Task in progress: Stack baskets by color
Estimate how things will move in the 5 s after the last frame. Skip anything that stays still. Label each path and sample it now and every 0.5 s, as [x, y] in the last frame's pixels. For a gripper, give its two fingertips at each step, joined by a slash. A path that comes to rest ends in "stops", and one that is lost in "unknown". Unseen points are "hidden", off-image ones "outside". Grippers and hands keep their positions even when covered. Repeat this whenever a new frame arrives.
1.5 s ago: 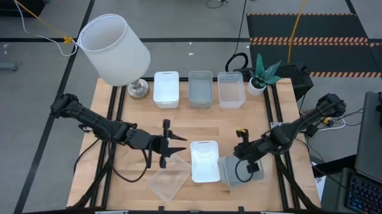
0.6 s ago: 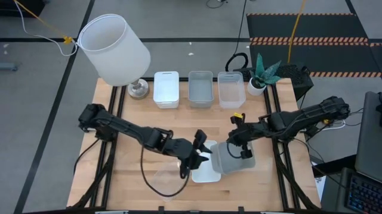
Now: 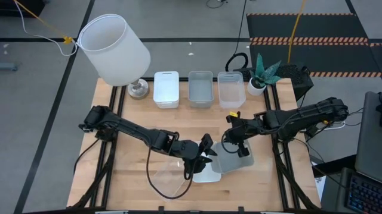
gray plastic basket: [232, 156] [230, 156] [229, 156] [234, 153] [230, 145] [221, 120] [213, 97] [207, 86] [202, 78] [200, 80] [201, 81]
robot's left gripper: [217, 155]/[212, 161] [218, 155]/[213, 161] [217, 153]/[213, 157] [216, 155]/[214, 156] [216, 149]/[215, 151] [213, 130]/[212, 132] [208, 111]/[208, 112] [203, 94]/[203, 96] [201, 89]/[201, 91] stops
robot's right gripper: [223, 141]/[223, 141] [220, 141]/[220, 141] [219, 141]/[219, 141] [218, 140]/[218, 138] [221, 136]/[220, 126] [229, 122]/[231, 112] [231, 122]/[233, 112] [234, 122]/[236, 112] stops

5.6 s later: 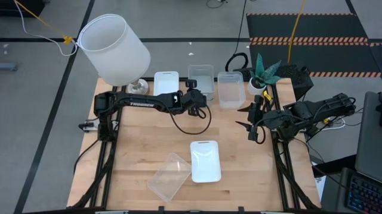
clear plastic basket: [169, 177] [169, 177] [169, 177] [169, 177] [169, 177] [169, 177] [169, 177] [169, 177] [169, 171] [167, 156] [176, 135]
robot's left gripper: [200, 91]/[200, 93] [200, 90]/[200, 95] [200, 93]/[201, 100] [195, 100]/[195, 107] [185, 137]/[184, 144] [169, 175]/[166, 184] [158, 192]/[155, 202] [158, 190]/[155, 198] [157, 190]/[157, 191] [159, 177]/[159, 177] [172, 159]/[172, 159]
robot's right gripper: [236, 122]/[238, 112] [236, 122]/[238, 112] [236, 122]/[238, 112] [236, 122]/[238, 112] [236, 122]/[238, 112] [233, 123]/[235, 113] [231, 124]/[233, 114] [231, 124]/[233, 114] [231, 124]/[233, 114] [226, 126]/[228, 116] [214, 139]/[214, 128]

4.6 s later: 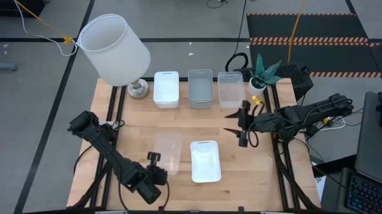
clear plastic basket: [167, 153] [178, 131] [188, 113] [192, 109] stops
robot's left gripper: [161, 173]/[161, 173] [175, 153]/[175, 153] [182, 131]/[182, 131] [187, 128]/[187, 128] [190, 129]/[190, 129] [190, 129]/[190, 130] [192, 132]/[192, 132] [194, 133]/[194, 133] stops
robot's right gripper: [224, 129]/[225, 118] [211, 142]/[211, 131] [202, 145]/[202, 134] [201, 137]/[202, 126] [201, 133]/[202, 126] [202, 131]/[202, 126] [202, 130]/[202, 128] stops

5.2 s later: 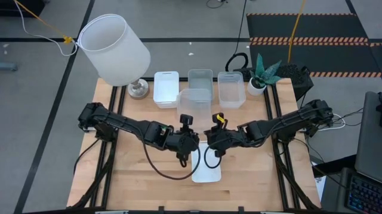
clear plastic basket: [195, 111] [205, 108] [224, 95] [228, 86] [231, 76] [232, 76] [234, 78] [233, 80] [232, 83] [232, 86] [232, 87]
robot's left gripper: [198, 134]/[198, 135] [197, 132]/[197, 140] [187, 141]/[187, 149] [193, 153]/[194, 161] stops
robot's right gripper: [204, 131]/[204, 131] [216, 127]/[216, 127] [231, 115]/[231, 115] [237, 97]/[237, 97] [240, 92]/[240, 92] [240, 94]/[240, 94] [241, 95]/[241, 95] [241, 96]/[241, 96] [241, 96]/[241, 96] stops

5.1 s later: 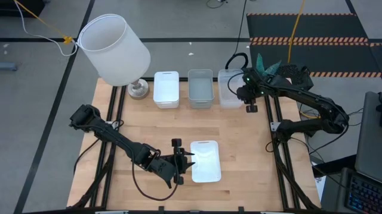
white plastic basket: [205, 161] [205, 161] [205, 161] [205, 161] [205, 160] [203, 158] [199, 156] [195, 149] [195, 147] [195, 138] [193, 127]
robot's left gripper: [195, 155]/[195, 162] [195, 158]/[195, 166] [197, 164]/[197, 172] [203, 178]/[201, 190] [201, 173]/[200, 180] [197, 179]/[196, 179] [181, 168]/[181, 169] [176, 162]/[176, 162] [178, 159]/[177, 160] [181, 143]/[180, 149] [181, 148]/[178, 159]
robot's right gripper: [240, 99]/[240, 95] [241, 98]/[242, 92] [233, 114]/[234, 108] [230, 129]/[230, 122] [231, 132]/[230, 126] [230, 132]/[229, 125] [224, 148]/[221, 142] [213, 151]/[210, 145] [211, 147]/[210, 145] [210, 143]/[210, 143] [209, 140]/[209, 140]

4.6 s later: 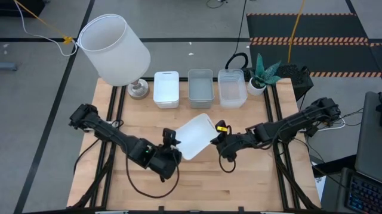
white plastic basket: [195, 136] [193, 124] [191, 112] [192, 110] [193, 113] [195, 119] [195, 131] [195, 139] [195, 139] [197, 134] [201, 123]
robot's left gripper: [181, 142]/[180, 150] [183, 150]/[181, 161] [192, 130]/[193, 141] [199, 126]/[199, 136] [197, 126]/[196, 132] [195, 134]/[195, 135] [189, 145]/[189, 145] [188, 153]/[187, 153] [189, 152]/[188, 153] [194, 143]/[191, 150] [198, 140]/[194, 154]
robot's right gripper: [210, 141]/[210, 141] [209, 140]/[209, 140] [202, 129]/[202, 129] [202, 128]/[202, 128] [202, 131]/[202, 131] [203, 142]/[202, 138] [216, 153]/[214, 144] [217, 150]/[214, 145] [216, 147]/[215, 146] [216, 144]/[216, 144] [216, 141]/[216, 141]

